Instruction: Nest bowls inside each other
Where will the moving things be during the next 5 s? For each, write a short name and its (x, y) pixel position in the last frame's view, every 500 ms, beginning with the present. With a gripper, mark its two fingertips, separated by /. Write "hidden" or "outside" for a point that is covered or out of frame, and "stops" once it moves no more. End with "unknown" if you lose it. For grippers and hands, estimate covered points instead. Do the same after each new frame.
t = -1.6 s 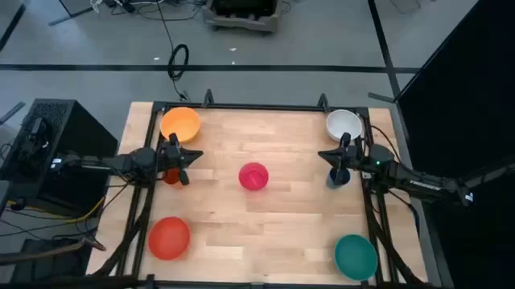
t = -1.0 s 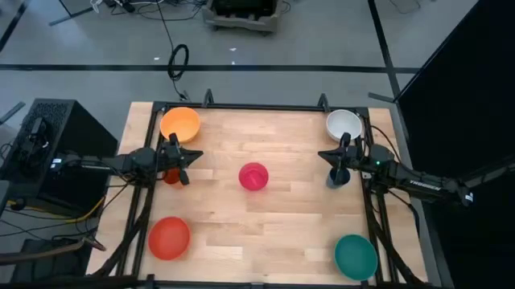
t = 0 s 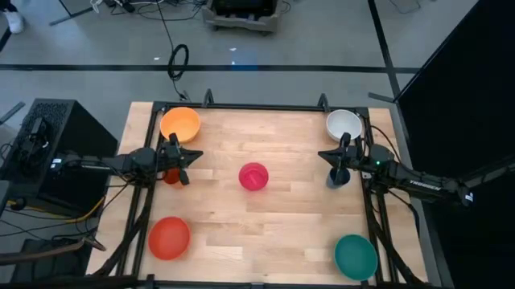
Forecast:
robot's left gripper: (203, 153)/(203, 153) (203, 153)/(203, 153) (203, 153)/(203, 153) (203, 151)/(203, 151) (200, 144)/(200, 144) (178, 121)/(178, 121) (188, 117)/(188, 117) (186, 160)/(186, 160) (176, 187)/(175, 194) (172, 209)/(166, 224) (173, 212)/(171, 224)
robot's right gripper: (318, 153)/(318, 153) (318, 153)/(318, 153) (318, 153)/(318, 153) (318, 153)/(318, 153) (319, 151)/(319, 151) (340, 129)/(340, 129) (332, 114)/(332, 114) (316, 112)/(316, 112) (320, 108)/(320, 108) stops

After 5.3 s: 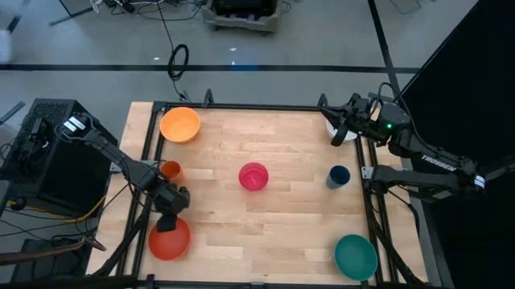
red bowl: (169, 238) (177, 221) (184, 176) (189, 140) (191, 117) (189, 112) (187, 116) (184, 119) (182, 122) (181, 124) (180, 125)
robot's left gripper: (175, 217)/(174, 225) (183, 216)/(183, 216) (176, 159)/(176, 159) (175, 130)/(175, 130) (172, 114)/(172, 114) (166, 117)/(166, 117) (158, 122)/(158, 122) (167, 125)/(167, 125) (171, 129)/(171, 129) (167, 131)/(170, 129) (169, 123)/(179, 119)
robot's right gripper: (320, 107)/(320, 107) (320, 108)/(320, 108) (319, 108)/(319, 108) (319, 108)/(319, 108) (319, 110)/(319, 110) (320, 110)/(320, 110) (320, 110)/(320, 110) (318, 113)/(318, 113) stops

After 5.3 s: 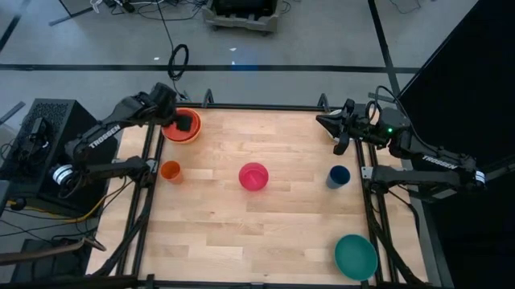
red bowl: (180, 125) (181, 125) (181, 125) (182, 124) (185, 126) (201, 141) (215, 166) (217, 175) stops
orange bowl: (181, 126) (182, 126) (182, 125) (183, 125) (186, 126) (202, 142) (215, 166) (217, 175) stops
robot's left gripper: (175, 120)/(187, 123) (178, 132)/(186, 143) (180, 131)/(189, 143) (183, 135)/(190, 146) (190, 143)/(190, 144) (209, 156)/(209, 156) (215, 191)/(215, 191) (219, 191)/(219, 197) (224, 183)/(222, 195) (248, 186)/(244, 199) (255, 187)/(251, 200)
robot's right gripper: (317, 117)/(317, 117) (317, 117)/(317, 117) (317, 117)/(317, 117) (317, 117)/(317, 117) (317, 117)/(317, 117) (317, 115)/(317, 115) (315, 115)/(315, 115) (314, 116)/(314, 116) (323, 115)/(323, 115) (337, 116)/(337, 116) (337, 117)/(337, 117)

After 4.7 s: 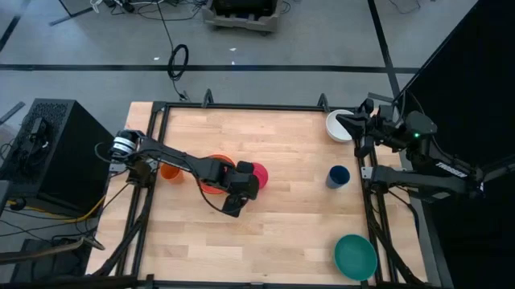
small pink bowl: (253, 177) (253, 177) (255, 168) (258, 148) (254, 141) stops
robot's left gripper: (252, 187)/(248, 199) (255, 185)/(253, 196) (255, 184)/(254, 190) (257, 168)/(257, 168) (255, 142)/(255, 142) (257, 144)/(258, 149) (249, 154)/(251, 165) (232, 173)/(234, 185) (219, 179)/(223, 194) (219, 187)/(221, 198) (225, 191)/(225, 192)
robot's right gripper: (337, 116)/(337, 116) (337, 117)/(337, 117) (337, 117)/(337, 117) (336, 118)/(336, 118) (336, 118)/(336, 118) (336, 118)/(336, 118) (335, 119)/(335, 119) (333, 121)/(333, 121) (331, 121)/(331, 121) stops

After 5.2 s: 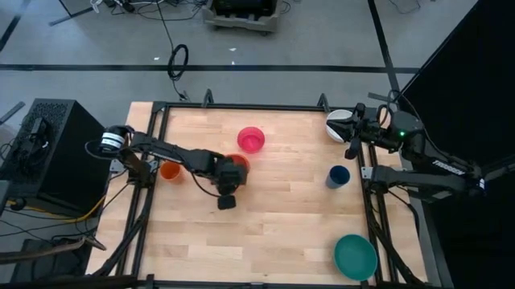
red bowl: (230, 173) (241, 174) (251, 176) (257, 177) stops
orange bowl: (230, 173) (241, 175) (251, 177) (257, 177) stops
robot's left gripper: (236, 190)/(236, 190) (253, 193)/(253, 193) (258, 192)/(257, 199) (270, 182)/(267, 193) (277, 154)/(277, 165) (280, 146)/(281, 154) (278, 144)/(280, 152) (278, 144)/(280, 151) (278, 146)/(280, 153) stops
robot's right gripper: (327, 122)/(327, 122) (325, 121)/(325, 121) (325, 121)/(325, 121) (336, 134)/(336, 134) (346, 151)/(346, 151) (345, 161)/(345, 161) (344, 190)/(344, 190) (349, 225)/(349, 225) (355, 245)/(354, 244) (349, 246)/(347, 235) (347, 246)/(344, 236)

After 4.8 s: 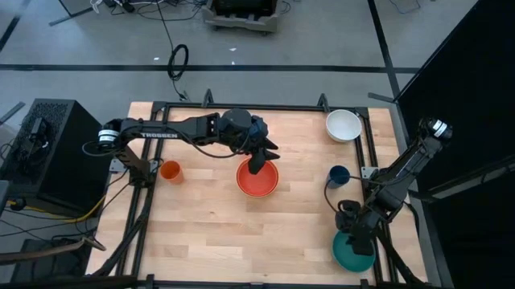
teal bowl: (354, 250) (354, 250) (354, 250) (345, 244) (330, 235) (315, 226) (292, 206) (269, 186) (260, 177) stops
robot's left gripper: (278, 148)/(279, 156) (277, 149)/(278, 157) (277, 149)/(278, 157) (276, 149)/(278, 157) (276, 149)/(278, 157) (263, 129)/(265, 137) (243, 123)/(246, 131) (232, 120)/(234, 126) (230, 124)/(232, 128) stops
robot's right gripper: (347, 245)/(345, 233) (344, 242)/(342, 232) (343, 235)/(341, 227) (342, 233)/(341, 228) (342, 230)/(342, 230) (311, 209)/(311, 209) (282, 154)/(282, 154) (267, 159)/(267, 159) (264, 162)/(264, 162) (264, 161)/(265, 159) (261, 159)/(264, 152)

